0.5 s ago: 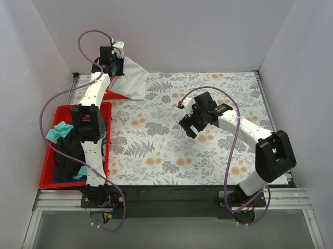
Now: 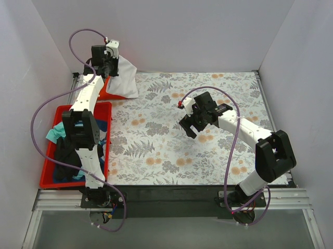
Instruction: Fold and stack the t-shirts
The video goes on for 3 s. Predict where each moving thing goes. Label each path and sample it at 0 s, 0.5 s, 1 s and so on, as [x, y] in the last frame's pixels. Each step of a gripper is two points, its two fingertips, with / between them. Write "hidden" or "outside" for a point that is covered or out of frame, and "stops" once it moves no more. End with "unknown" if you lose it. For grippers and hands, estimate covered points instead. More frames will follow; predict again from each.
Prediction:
white folded t-shirt: [122, 79] [120, 78] [116, 80] [112, 83] [110, 85] stops
robot's left gripper: [117, 70]/[118, 70] [114, 67]/[115, 67] [104, 72]/[105, 73] [99, 76]/[100, 76] [93, 72]/[101, 74] [92, 63]/[109, 64] [125, 106]/[140, 107]
robot's right gripper: [188, 134]/[198, 122] [188, 135]/[198, 123] [188, 137]/[198, 126] [187, 137]/[197, 126] [188, 138]/[198, 126] [210, 119]/[224, 111] [219, 131]/[233, 124]

